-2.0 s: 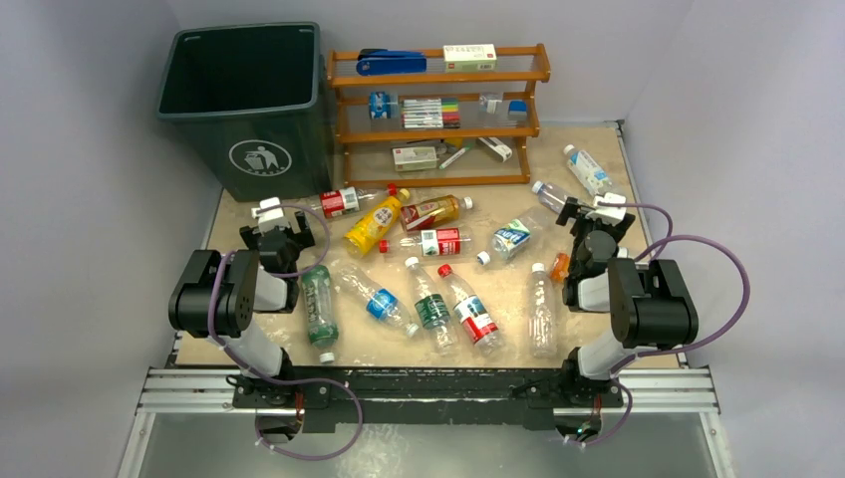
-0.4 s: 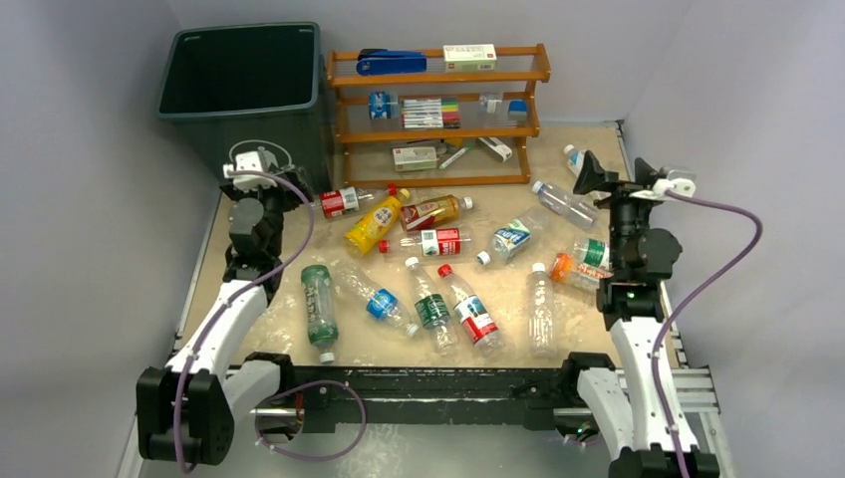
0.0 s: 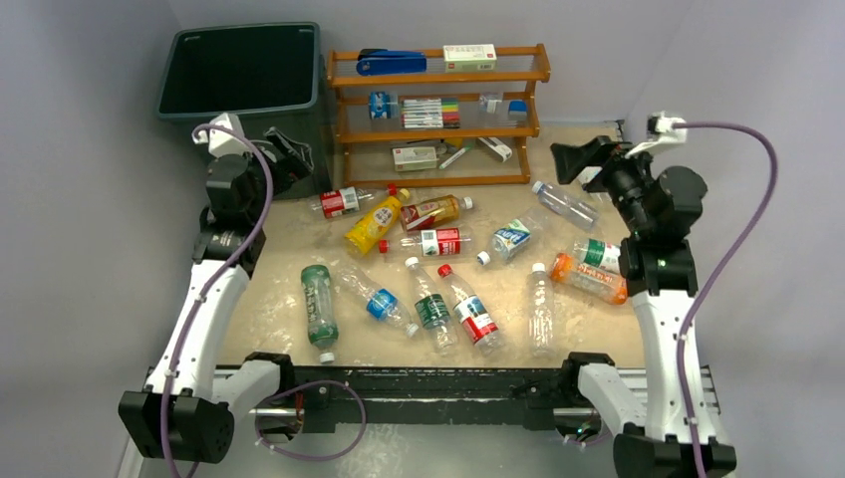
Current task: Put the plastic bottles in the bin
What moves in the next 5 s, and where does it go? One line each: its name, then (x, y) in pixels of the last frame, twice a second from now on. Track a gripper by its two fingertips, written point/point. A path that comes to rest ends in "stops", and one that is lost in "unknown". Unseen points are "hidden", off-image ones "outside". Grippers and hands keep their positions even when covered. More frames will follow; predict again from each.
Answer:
yellow bottle: (375, 223) (375, 223) (375, 223) (375, 223) (375, 223) (375, 223) (376, 222) (376, 219) (379, 198) (389, 164) (384, 110)
robot's left gripper: (272, 165)/(307, 147) (325, 221)/(349, 200) (321, 236)/(354, 218) (330, 223)/(369, 221) (338, 222)/(375, 224) (344, 229)/(380, 232) (347, 237)/(383, 242) (353, 240)/(377, 243) (351, 216)/(376, 218) (362, 195)/(388, 197) (357, 141)/(384, 141)
robot's right gripper: (555, 144)/(594, 144) (525, 197)/(555, 199) (519, 218)/(548, 222) (517, 220)/(545, 224) (513, 223)/(539, 227) (512, 222)/(537, 226) stops

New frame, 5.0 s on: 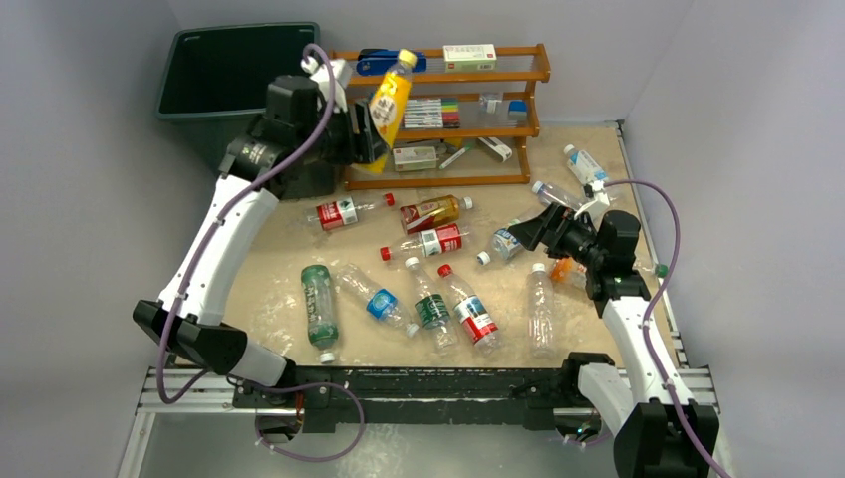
yellow bottle: (387, 114) (337, 62) (270, 32) (267, 51) hidden hidden hidden hidden hidden hidden hidden
robot's left gripper: (360, 148)/(386, 148) (321, 99)/(345, 92) (262, 72)/(286, 59) (252, 85)/(280, 69) (249, 90)/(280, 71) (274, 118)/(306, 104) (337, 206)/(371, 200) (342, 225)/(377, 220) (381, 205)/(416, 208) (385, 207)/(417, 217) (396, 202)/(425, 219)
robot's right gripper: (510, 227)/(534, 233) (511, 227)/(534, 232) (510, 229)/(534, 234) (510, 229)/(534, 234) (512, 224)/(537, 229) (519, 233)/(547, 235) (513, 241)/(540, 249) (515, 219)/(542, 234) (514, 205)/(541, 222) stops

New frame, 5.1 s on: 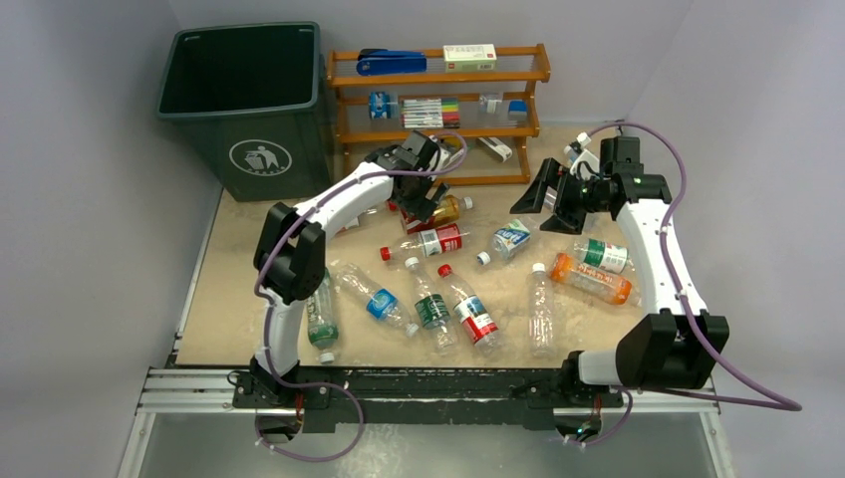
amber bottle with red and gold label: (433, 213) (433, 212) (435, 211) (434, 208) (439, 200) (447, 167) (425, 113) (362, 56) (302, 34) (279, 51) (267, 63)
robot's left gripper: (396, 201)/(424, 219) (404, 205)/(430, 225) (410, 204)/(435, 224) (415, 209)/(432, 220) (423, 203)/(443, 211) (433, 173)/(455, 179) (406, 127)/(427, 123) (357, 77)/(374, 66) (294, 51)/(308, 35) (268, 71)/(284, 54) (255, 88)/(280, 67)

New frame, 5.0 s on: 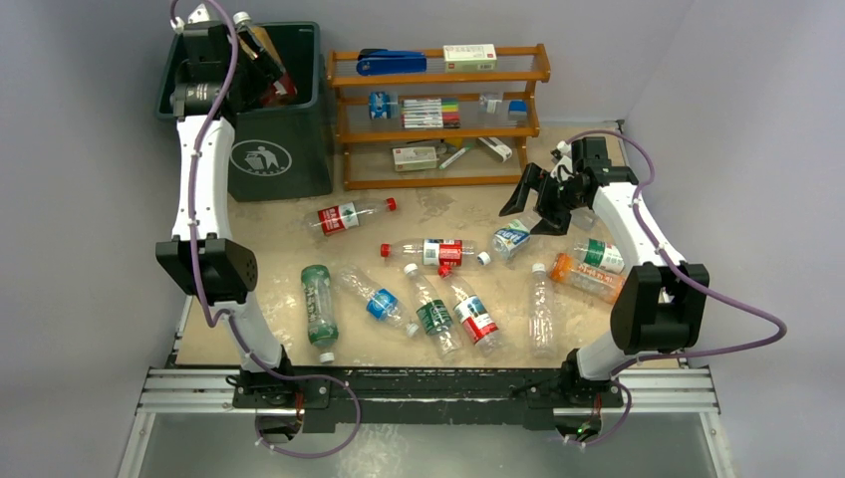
robot's left gripper: (255, 88)/(280, 68) (251, 89)/(279, 67) (290, 81)/(322, 61) (330, 88)/(368, 80) (378, 143)/(416, 147) (394, 174)/(430, 184) (414, 206)/(443, 227) (418, 223)/(441, 248) (419, 236)/(440, 262) stops

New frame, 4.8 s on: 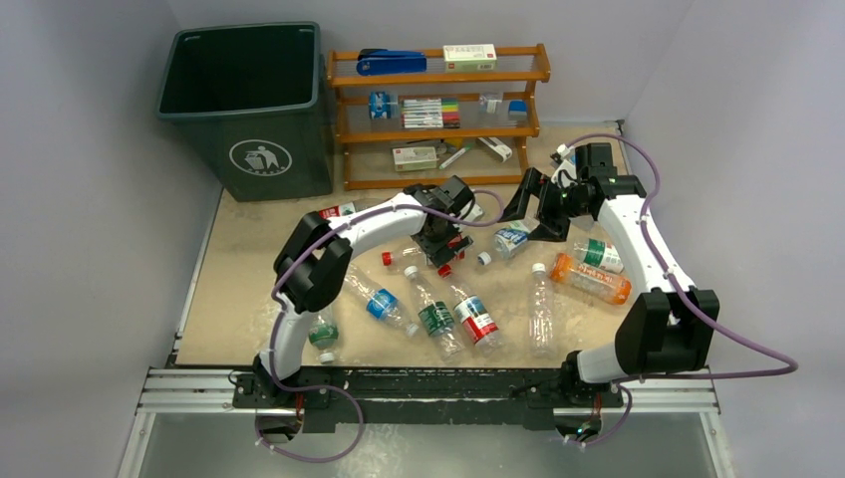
clear bottle with red label and cap: (432, 251) (424, 240) (431, 211) (438, 165) (432, 100) (383, 32) (308, 5) (274, 15) (249, 31) (264, 84) hidden
robot's left gripper: (418, 239)/(437, 265) (413, 233)/(428, 250) (414, 208)/(431, 221) (429, 169)/(450, 176) (424, 108)/(441, 105) (384, 33)/(387, 22) outside (260, 12)/outside (236, 40)/(255, 25) (221, 41)/(252, 21) (232, 31)/(256, 6)

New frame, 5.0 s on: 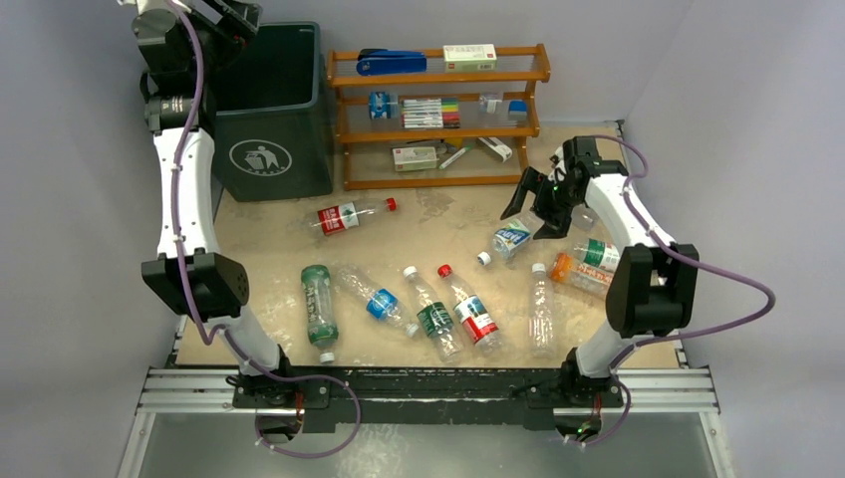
clear bottle with blue-green label and white cap: (516, 234) (516, 234) (516, 234) (519, 236) (524, 232) (512, 205) (494, 172) (468, 161) (458, 165) stops
robot's left gripper: (235, 32)/(257, 7) (335, 60)/(360, 41) (414, 137)/(444, 130) (425, 165)/(455, 159) (436, 173)/(468, 167) (459, 167)/(485, 159) (454, 159)/(476, 150) (421, 155)/(450, 154) (418, 167)/(450, 170) (425, 166)/(457, 169) (432, 165)/(464, 169)
robot's right gripper: (503, 218)/(533, 236) (509, 216)/(540, 235) (511, 217)/(542, 236) (511, 225)/(542, 244) (516, 228)/(537, 240) (518, 185)/(540, 197) (495, 151)/(512, 163) (466, 145)/(477, 156) (455, 148)/(464, 162) stops

